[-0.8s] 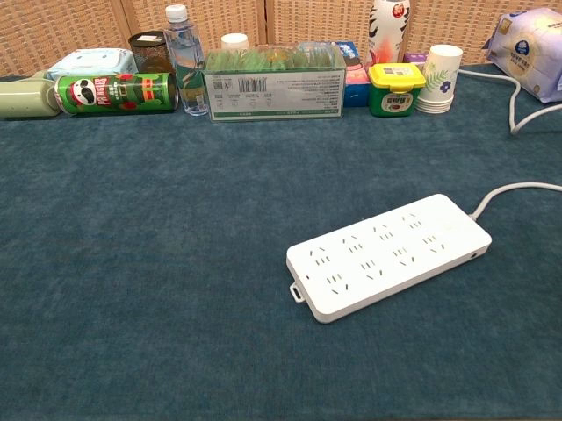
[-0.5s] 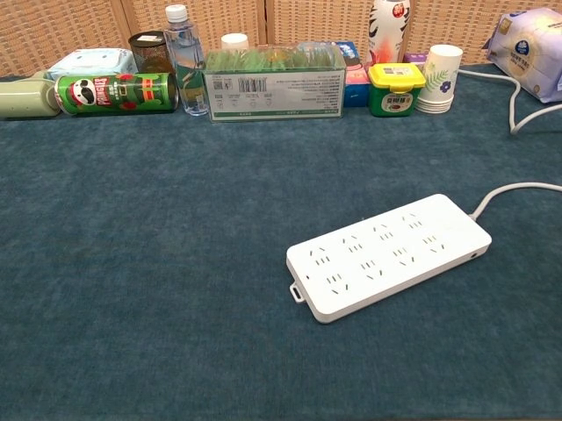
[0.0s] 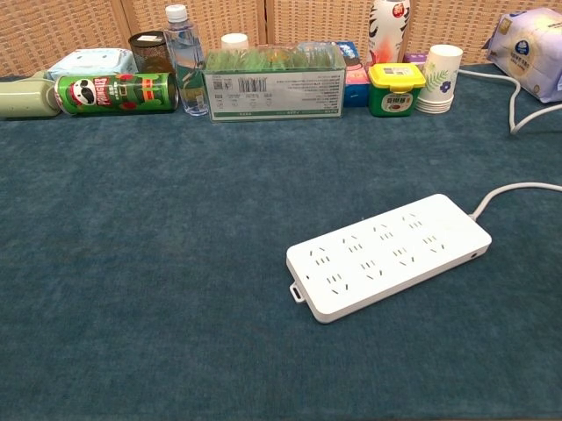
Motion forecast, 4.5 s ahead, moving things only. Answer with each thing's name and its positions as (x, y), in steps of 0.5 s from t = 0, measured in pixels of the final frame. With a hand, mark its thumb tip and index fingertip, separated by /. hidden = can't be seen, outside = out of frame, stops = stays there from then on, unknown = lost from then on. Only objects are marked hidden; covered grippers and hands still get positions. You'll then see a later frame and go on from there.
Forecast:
five-fingered robot hand: outside outside (528, 212)/(479, 189) (484, 227)/(444, 206) (476, 232)/(440, 215) (476, 235)/(442, 221) (474, 238)/(442, 225) (472, 239)/(441, 226) (473, 233)/(444, 221) (488, 171)/(451, 120)

